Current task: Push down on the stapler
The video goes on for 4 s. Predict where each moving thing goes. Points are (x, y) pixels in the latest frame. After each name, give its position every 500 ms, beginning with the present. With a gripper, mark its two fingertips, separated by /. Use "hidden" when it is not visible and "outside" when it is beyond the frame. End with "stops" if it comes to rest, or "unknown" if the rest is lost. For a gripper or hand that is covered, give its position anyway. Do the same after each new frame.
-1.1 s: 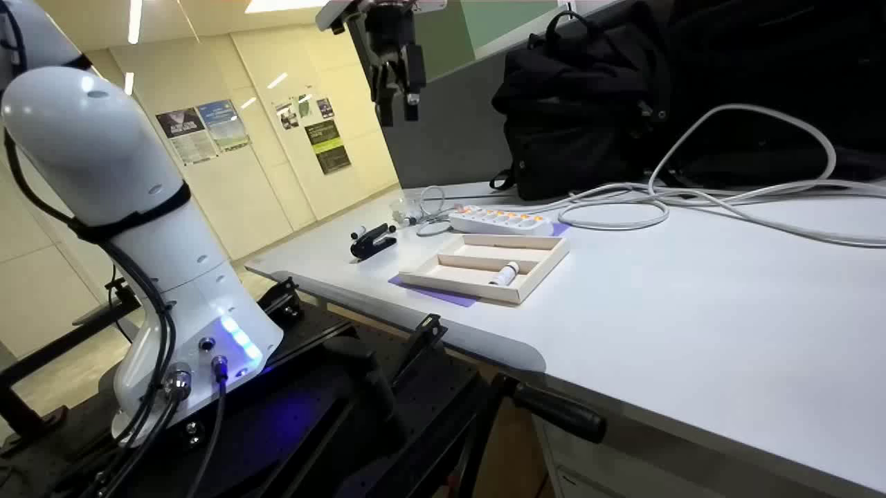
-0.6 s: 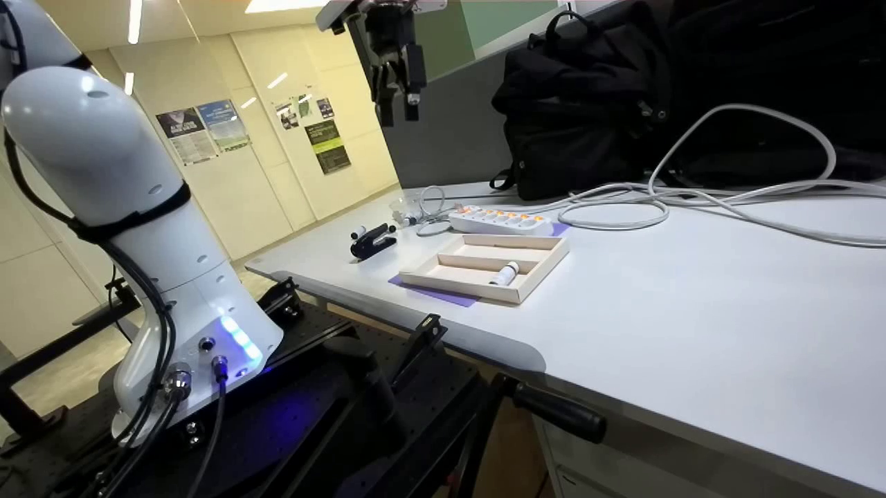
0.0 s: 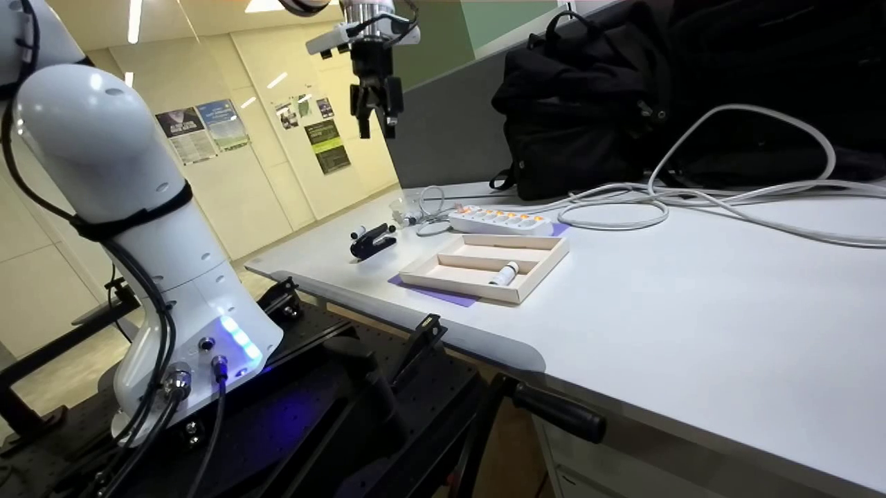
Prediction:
black robot gripper: (365, 137)/(390, 137) (353, 171)/(368, 170) (364, 204)/(371, 203) (380, 220)/(384, 218) (377, 219)/(381, 218) (377, 226)/(382, 225) (378, 231)/(382, 230) stops

